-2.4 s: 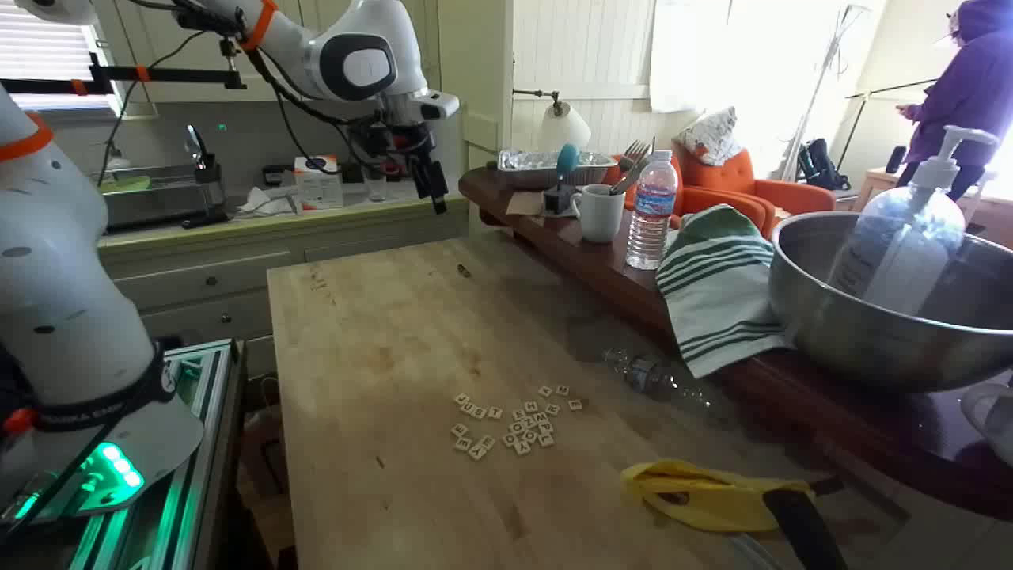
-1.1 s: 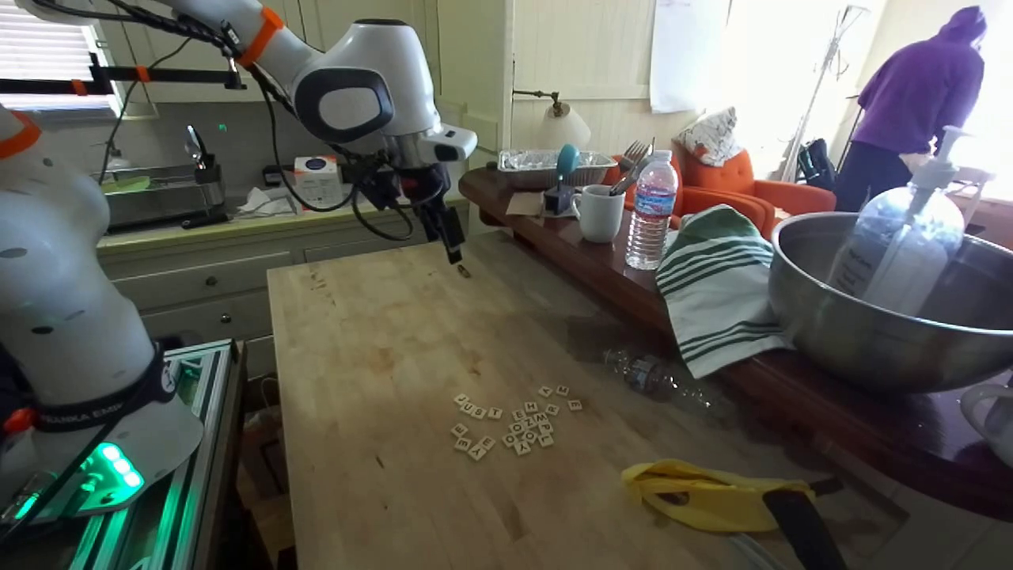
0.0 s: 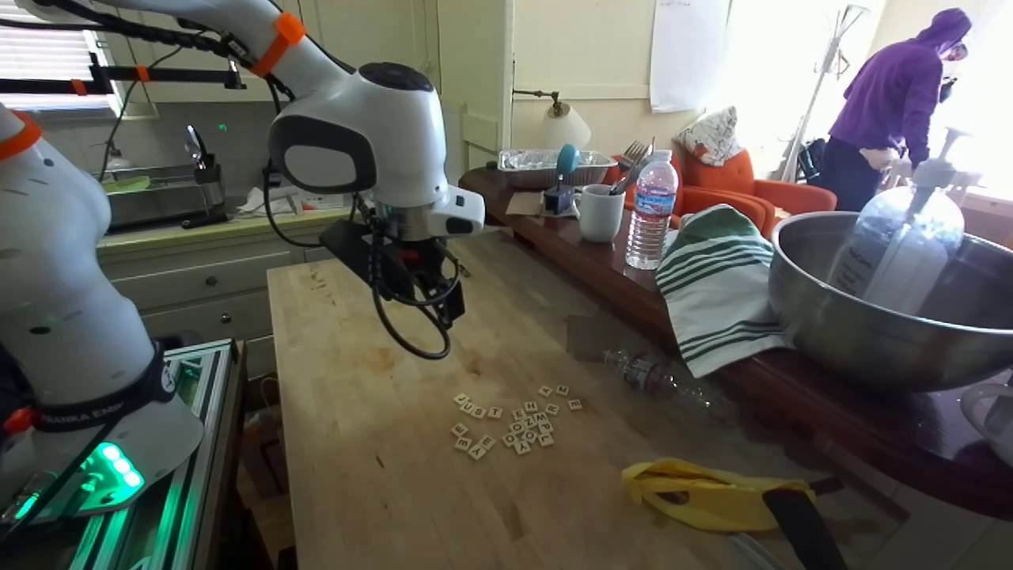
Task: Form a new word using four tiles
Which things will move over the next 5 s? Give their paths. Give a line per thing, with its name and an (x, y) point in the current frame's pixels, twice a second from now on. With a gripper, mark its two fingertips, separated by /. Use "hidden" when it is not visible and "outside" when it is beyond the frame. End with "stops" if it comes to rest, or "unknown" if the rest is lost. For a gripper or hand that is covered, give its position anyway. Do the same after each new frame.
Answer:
cream letter tile: (461, 399) (461, 399) (461, 399) (461, 399) (461, 399) (461, 399) (461, 398) (458, 383) (457, 373) stops
gripper: (444, 328)/(409, 300) (440, 324)/(405, 311) (434, 336)/(424, 333) (448, 349)/(448, 349) (458, 371)/(457, 371) (461, 386)/(461, 386) (465, 394)/(464, 394) (463, 381)/(463, 381) (461, 367)/(461, 367) (475, 351)/(475, 351) (475, 362)/(475, 362)

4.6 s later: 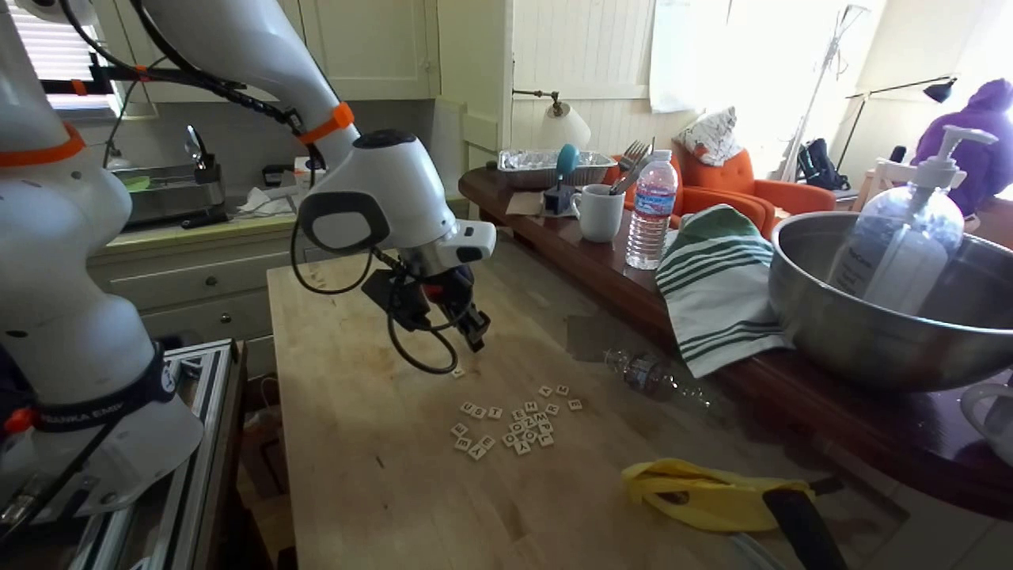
gripper: (477, 348)/(477, 348) (473, 368)/(473, 368) (461, 392)/(461, 392) (463, 401)/(463, 401) (466, 400)/(466, 399) (467, 398)/(466, 398) (476, 402)/(475, 402) (475, 400)/(475, 400) (474, 399)/(474, 399) (472, 391)/(472, 391) (472, 391)/(472, 390)

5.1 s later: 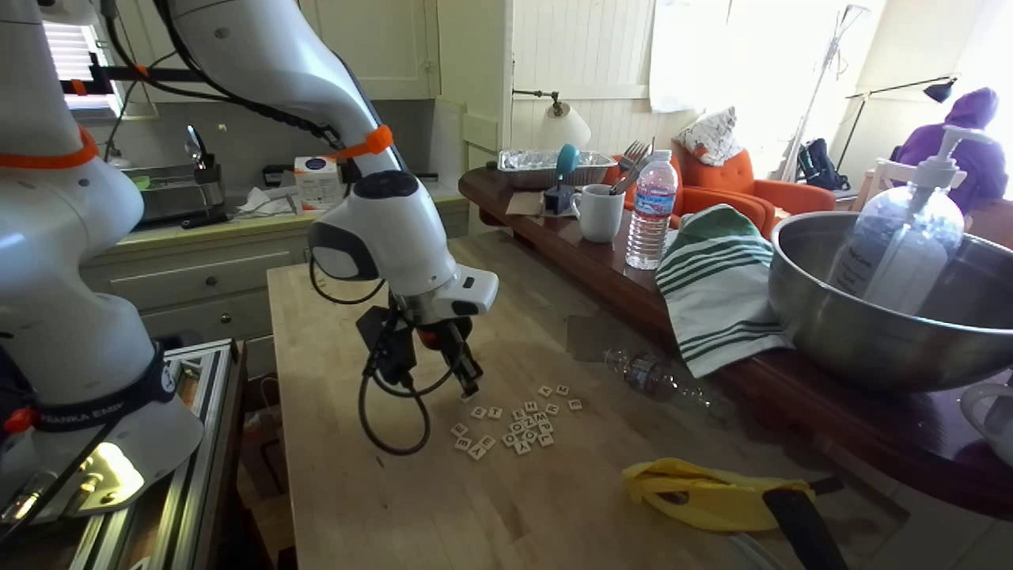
cream letter tile: (465, 396) (464, 390) (463, 385) (462, 380) (462, 379) (460, 376) (459, 375) (459, 375) (459, 375) hidden hidden
gripper: (472, 391)/(471, 390) (471, 385)/(470, 385) (469, 378)/(469, 378) (468, 376)/(468, 375) (468, 373)/(468, 373) (467, 371)/(467, 371) (468, 370)/(468, 370) (478, 364)/(477, 363) (473, 389)/(473, 389) (478, 396)/(478, 396) (480, 401)/(479, 401)

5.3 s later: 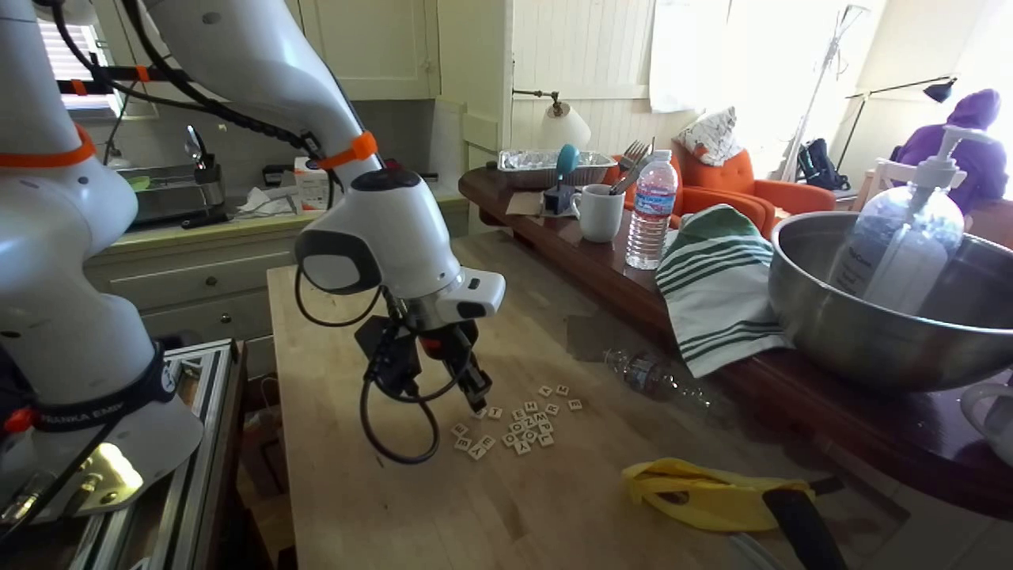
cream letter tile: (478, 412) (478, 412) (475, 402) (472, 392) (472, 389) (472, 389) (472, 389) (471, 389) (469, 387) (467, 384) (464, 380)
gripper: (479, 406)/(478, 406) (476, 411)/(475, 411) (474, 399)/(474, 399) (471, 389)/(470, 389) (475, 385)/(475, 384) (477, 380)/(477, 379) (475, 388)/(474, 388) (476, 388)/(476, 388) (475, 385)/(475, 385) (472, 384)/(472, 383) (465, 379)/(465, 379)

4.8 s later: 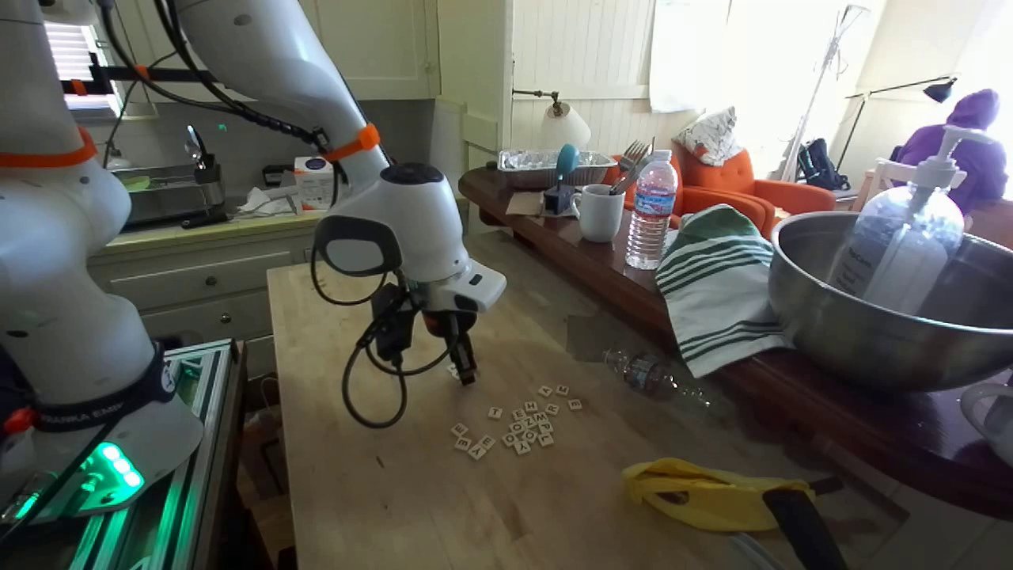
gripper: (468, 381)/(468, 381) (462, 377)/(462, 377) (461, 376)/(461, 375) (467, 370)/(467, 370) (480, 359)/(480, 359) (485, 376)/(484, 376) (488, 396)/(488, 396) (504, 410)/(504, 409) (506, 411)/(506, 411) (505, 407)/(504, 407) (497, 398)/(497, 398)

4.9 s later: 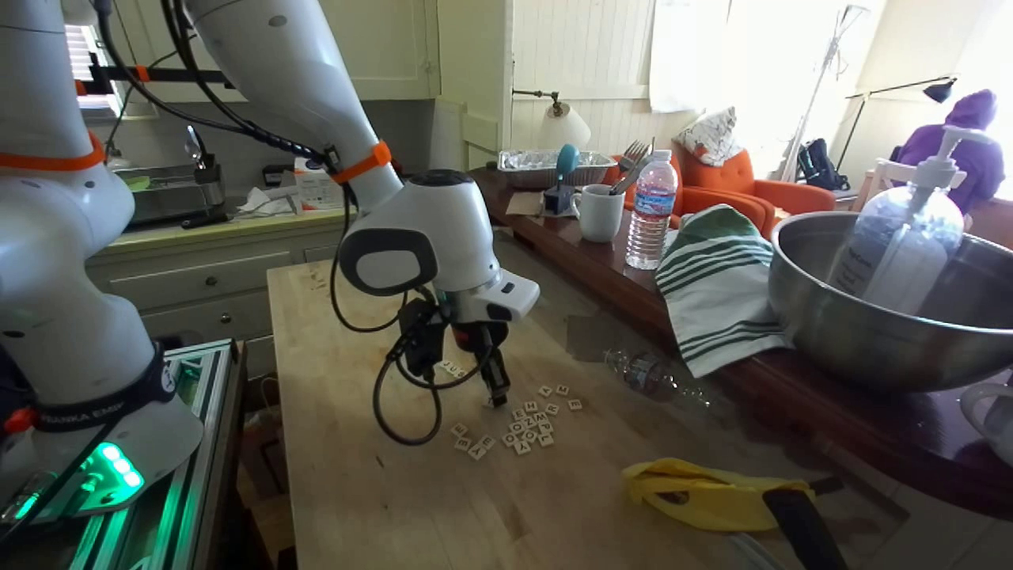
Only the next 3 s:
cream letter tile: (489, 404) (479, 391) (475, 387) (468, 380) stops
gripper: (500, 402)/(500, 401) (490, 391)/(490, 391) (485, 387)/(485, 387) (478, 382)/(478, 382) (475, 380)/(475, 380) (483, 358)/(482, 356) (465, 328)/(451, 311)

